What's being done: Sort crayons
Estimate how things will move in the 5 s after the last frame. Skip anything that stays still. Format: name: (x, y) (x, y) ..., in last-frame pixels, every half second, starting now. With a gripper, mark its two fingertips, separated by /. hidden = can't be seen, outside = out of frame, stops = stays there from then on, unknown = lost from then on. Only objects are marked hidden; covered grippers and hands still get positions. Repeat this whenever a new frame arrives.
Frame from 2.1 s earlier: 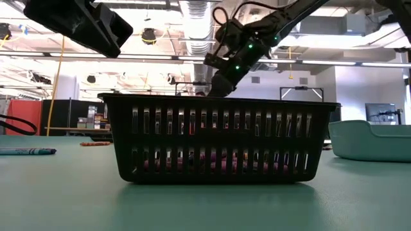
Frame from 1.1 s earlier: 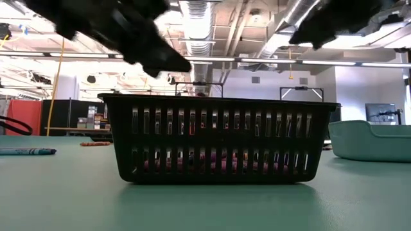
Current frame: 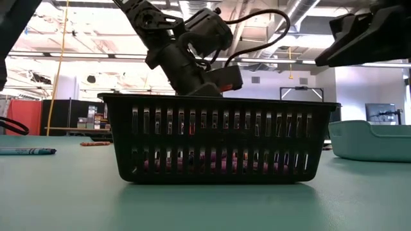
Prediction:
purple marker: hidden hidden hidden (220, 81) (213, 42) (209, 48) (227, 157) (235, 157) (239, 157) stops
robot's left gripper: (230, 152)/(230, 152) (208, 171)/(208, 171) (212, 149)/(212, 149) (230, 79)/(230, 79) (227, 40)/(227, 37) (220, 22)/(219, 14) (206, 50)/(202, 32) (58, 40)/(48, 9) outside outside outside
robot's right gripper: (328, 63)/(318, 62) (324, 60)/(315, 60) (320, 47)/(311, 49) (321, 48)/(312, 50) (321, 48)/(312, 50) (321, 47)/(311, 49) (321, 47)/(311, 49) (321, 47)/(311, 49) (323, 48)/(313, 48) (302, 62)/(294, 61) (297, 64)/(289, 64)

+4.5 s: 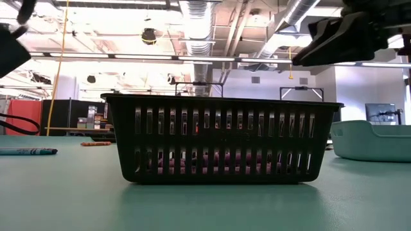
purple marker: (239, 157) (239, 157) (239, 157) (239, 157) (239, 157) (239, 157) (247, 157) stops
orange marker: hidden hidden hidden hidden hidden hidden (1, 146) (92, 127) (177, 96) hidden hidden
black slotted basket: (222, 139) (222, 139) (222, 139) (222, 139) (222, 139) (222, 139) (230, 139) stops
robot's left gripper: outside outside outside outside outside outside outside (92, 131)/(92, 130) (174, 102)/(174, 101) (212, 112)/(213, 112) (214, 125)/(215, 127)
robot's right gripper: (302, 62)/(294, 61) (297, 64)/(289, 64) (297, 64)/(289, 64) (297, 64)/(289, 64) (296, 62)/(288, 62) (296, 62)/(288, 62) (296, 61)/(288, 61) (296, 61)/(288, 61) (296, 61)/(288, 61) (290, 68)/(283, 66) (290, 86)/(286, 84)

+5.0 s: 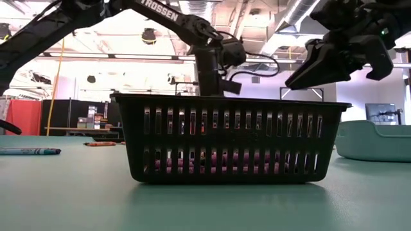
robot's left gripper: (214, 125)/(215, 127) (240, 89)/(242, 89) (264, 93)/(265, 94) (260, 121)/(260, 121) (273, 111)/(274, 112) (260, 139)/(260, 141) (251, 148)/(251, 151) (248, 150)/(248, 152) (260, 142)/(260, 142) (249, 108)/(249, 108) (220, 121)/(220, 121)
robot's right gripper: (290, 86)/(286, 84) (286, 87)/(283, 85) (305, 94)/(299, 91) (307, 93)/(301, 89) (298, 94)/(293, 91) (296, 95)/(292, 92) (297, 95)/(292, 92) (297, 95)/(292, 92) (297, 95)/(292, 92) (297, 95)/(292, 93) (300, 97)/(295, 95)

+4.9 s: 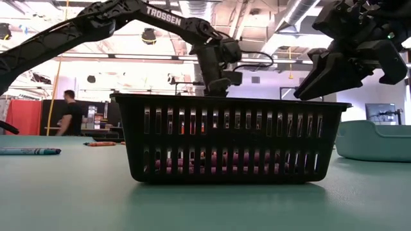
robot's left gripper: (223, 119)/(223, 119) (205, 110)/(205, 109) (167, 83)/(168, 82) (133, 104)/(135, 105) (123, 115)/(123, 117) (119, 115)/(120, 117) (109, 120)/(114, 119) (105, 122)/(110, 122) (107, 135)/(111, 136) (104, 139)/(109, 139) (101, 142)/(107, 143)
robot's right gripper: (300, 97)/(295, 95) (298, 95)/(293, 93) (298, 94)/(295, 95) (301, 112)/(299, 113) (287, 100)/(286, 101) (287, 102)/(285, 102) (283, 95)/(281, 95) stops

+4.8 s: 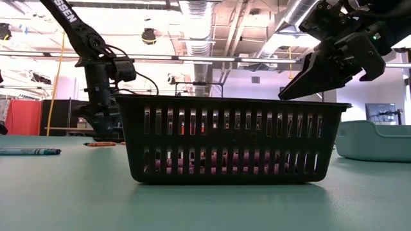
orange crayon: (101, 144) (103, 144) (105, 144) (109, 142) hidden (196, 78) (215, 67) hidden hidden hidden hidden
robot's left gripper: (104, 139)/(109, 139) (102, 144)/(106, 144) (95, 151)/(96, 151) (119, 137)/(119, 138) (163, 110)/(163, 110) (198, 77)/(198, 77) (216, 73)/(217, 73) (212, 109)/(212, 109) (201, 129)/(201, 130) (205, 95)/(204, 92) (190, 62)/(188, 58)
robot's right gripper: (282, 97)/(279, 96) (282, 97)/(279, 96) (282, 97)/(280, 96) (282, 97)/(280, 96) (284, 98)/(281, 98) (309, 68)/(301, 70) (329, 45)/(318, 48) (300, 57)/(295, 56) (282, 66)/(279, 65) (280, 63)/(276, 64) (312, 46)/(306, 57)

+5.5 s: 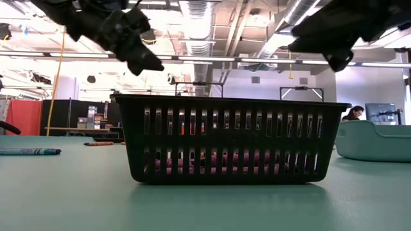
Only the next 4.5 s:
robot's left gripper: (163, 68)/(162, 64) (131, 96)/(133, 96) (112, 128)/(116, 129) (135, 136)/(138, 136) (134, 136)/(138, 136) (133, 136)/(137, 136) (131, 137)/(137, 136) (128, 137)/(135, 135) (124, 137)/(130, 136) (128, 142)/(135, 141)
robot's right gripper: (293, 34)/(290, 47) (251, 66)/(251, 73) (243, 55)/(242, 65) (245, 59)/(243, 68) (246, 60)/(244, 69) (245, 59)/(244, 68) (244, 56)/(243, 66) (252, 68)/(249, 75) (253, 71)/(250, 77) (259, 68)/(254, 74)

